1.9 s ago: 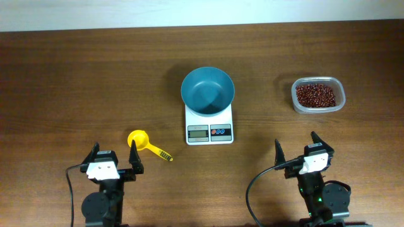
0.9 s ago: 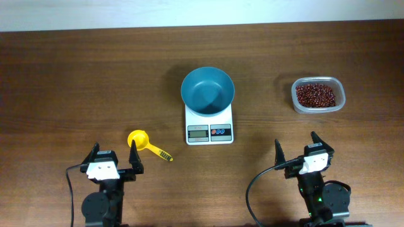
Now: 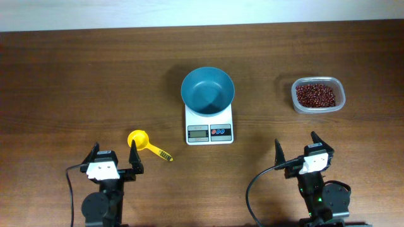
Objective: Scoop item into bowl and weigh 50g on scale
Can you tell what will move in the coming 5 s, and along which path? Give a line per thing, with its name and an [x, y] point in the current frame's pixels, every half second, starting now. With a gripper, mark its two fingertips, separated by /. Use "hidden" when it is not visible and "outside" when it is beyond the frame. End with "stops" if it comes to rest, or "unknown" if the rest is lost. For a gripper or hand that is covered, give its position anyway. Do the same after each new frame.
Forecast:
left gripper: [97, 143]/[133, 140] [97, 143]/[133, 140] [97, 143]/[133, 140] [98, 143]/[135, 141] [101, 142]/[138, 143] [124, 142]/[150, 146] [149, 140]/[151, 151] [137, 137]/[125, 156] stops

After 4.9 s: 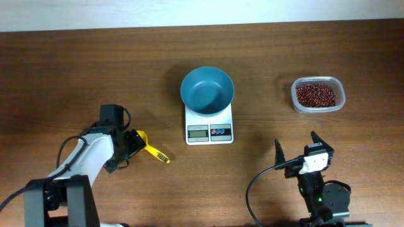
yellow measuring scoop: [145, 146] [144, 147] [143, 148] [145, 146] [148, 144] [151, 143] [153, 150] stops
left gripper: [138, 139]/[121, 159] [138, 138]/[127, 152] [138, 137]/[133, 145] [137, 137]/[133, 144] [136, 136]/[133, 143] [136, 138]/[133, 146] [137, 148]/[135, 157] stops
right gripper: [276, 139]/[312, 132] [276, 139]/[312, 132] [276, 139]/[312, 132] [276, 139]/[312, 132] [276, 139]/[312, 132] [276, 139]/[312, 132] [276, 139]/[312, 132] [276, 139]/[311, 132] [268, 143]/[296, 136] [254, 155]/[268, 146] [247, 163]/[252, 157]

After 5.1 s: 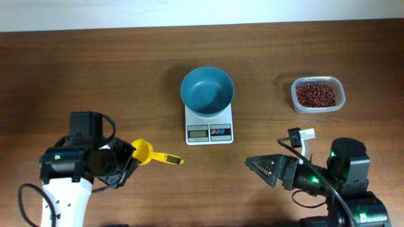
yellow measuring scoop: [151, 153] [151, 153] [151, 154] [152, 154] [152, 156] [152, 157] [152, 158] [152, 158] [152, 160] [154, 161] [174, 160]
left gripper: [135, 149]/[136, 158] [135, 149]/[136, 159] [135, 149]/[136, 159] [135, 150]/[136, 159] [136, 151]/[137, 160] [136, 152]/[137, 161] [136, 153]/[137, 162] [136, 153]/[137, 163] [137, 155]/[137, 165] [141, 153]/[133, 176] [145, 151]/[126, 188]
right gripper: [246, 164]/[249, 159] [214, 165]/[216, 160] [181, 166]/[183, 161] [167, 166]/[168, 161] [164, 164]/[166, 160] [162, 163]/[163, 159] [162, 165]/[163, 161] [163, 165]/[164, 162] [163, 167]/[164, 163] [166, 167]/[167, 163] [185, 168]/[187, 164]

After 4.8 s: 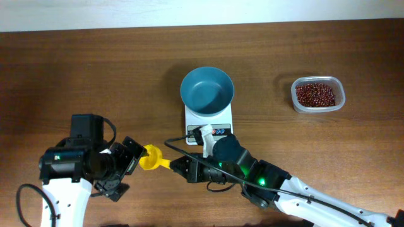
yellow measuring scoop: [158, 160] [198, 159] [237, 158] [287, 161] [302, 144] [325, 129] [367, 125] hidden hidden hidden [315, 103]
left gripper: [145, 150]/[127, 187] [144, 152]/[124, 190] [143, 154]/[121, 192] [143, 154]/[121, 192] [140, 152]/[118, 188] [138, 149]/[116, 185] stops
right gripper: [170, 166]/[171, 163] [208, 169]/[210, 166] [246, 172]/[249, 169] [290, 174]/[294, 172] [302, 158]/[306, 157] [321, 143]/[326, 141] [365, 131]/[368, 129] [372, 132]/[375, 128] [359, 125]/[360, 120] [332, 114]/[334, 109] [318, 107]/[319, 102]

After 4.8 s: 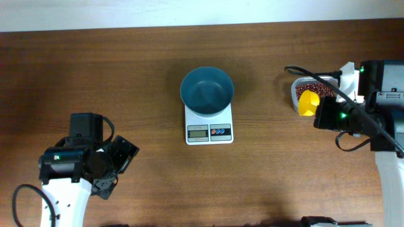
yellow measuring scoop: [317, 105] [311, 100] [312, 106] [313, 112] [313, 118] stops
left gripper: [138, 149]/[116, 185] [138, 149]/[116, 185] [154, 144]/[139, 175] [171, 139]/[163, 164] [189, 135]/[187, 154] [217, 133]/[213, 142] [225, 131]/[221, 138] [224, 130]/[221, 136] [224, 130]/[221, 136] [223, 131]/[219, 138] [213, 137]/[209, 148]
right gripper: [319, 108]/[320, 104] [316, 104]/[316, 100] [316, 110]/[316, 105] [316, 115]/[317, 111] [316, 120]/[317, 116] stops

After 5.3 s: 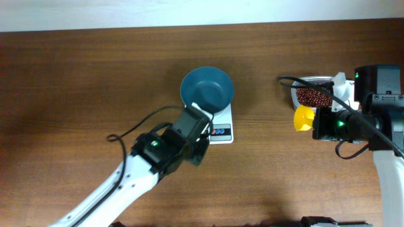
yellow measuring scoop: [312, 119] [312, 119] [309, 92] [305, 86] [302, 90] [305, 94] [314, 95] hidden hidden [326, 96] [326, 95]
left gripper: [208, 141]/[203, 154] [166, 133]/[159, 148] [170, 121]/[163, 149] [162, 113]/[160, 144] [153, 108]/[155, 139] stops
right gripper: [316, 122]/[316, 117] [316, 121]/[316, 117] [313, 96]/[314, 92] [309, 91]/[310, 86] [306, 93]/[306, 89] [307, 97]/[308, 92] [314, 98]/[314, 93] [321, 95]/[322, 91] stops

